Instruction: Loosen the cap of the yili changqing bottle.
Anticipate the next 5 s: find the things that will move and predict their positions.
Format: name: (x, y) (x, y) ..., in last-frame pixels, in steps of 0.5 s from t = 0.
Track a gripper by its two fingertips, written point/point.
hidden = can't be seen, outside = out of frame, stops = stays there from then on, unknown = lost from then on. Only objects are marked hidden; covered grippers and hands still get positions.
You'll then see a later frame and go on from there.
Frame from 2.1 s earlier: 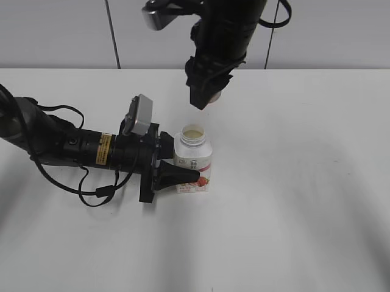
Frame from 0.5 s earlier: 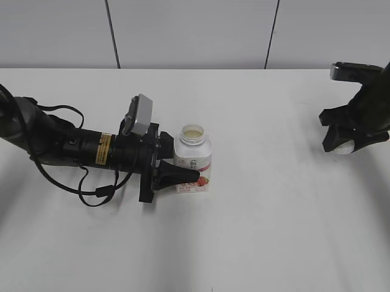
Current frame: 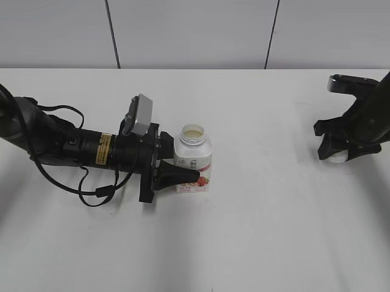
white bottle cap: (336, 154) (335, 158) (329, 164) stops
robot's left gripper: (199, 161)/(199, 177) (199, 161)/(199, 177) (199, 161)/(199, 177) (199, 161)/(199, 177) (199, 157)/(200, 182) (199, 150)/(199, 176) (201, 129)/(201, 157) (200, 90)/(202, 117) (101, 24)/(127, 43) (44, 57)/(79, 64) (19, 107)/(60, 108)
robot's right gripper: (321, 157)/(339, 158) (320, 160)/(338, 161) (316, 160)/(343, 162) (316, 146)/(344, 150) (317, 141)/(345, 145) (317, 141)/(345, 145) (317, 144)/(345, 149) (318, 120)/(346, 125) (313, 102)/(341, 111) (316, 106)/(344, 114) (319, 109)/(348, 117)

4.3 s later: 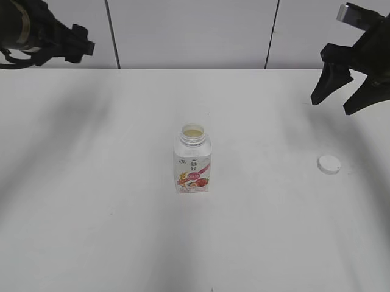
robot's left gripper: (49, 31)/(83, 41) (35, 85)/(73, 88) outside/(41, 124) outside/(11, 99) outside outside stops
robot's right gripper: (315, 102)/(343, 111) (317, 108)/(345, 117) (350, 95)/(381, 99) outside outside outside stops

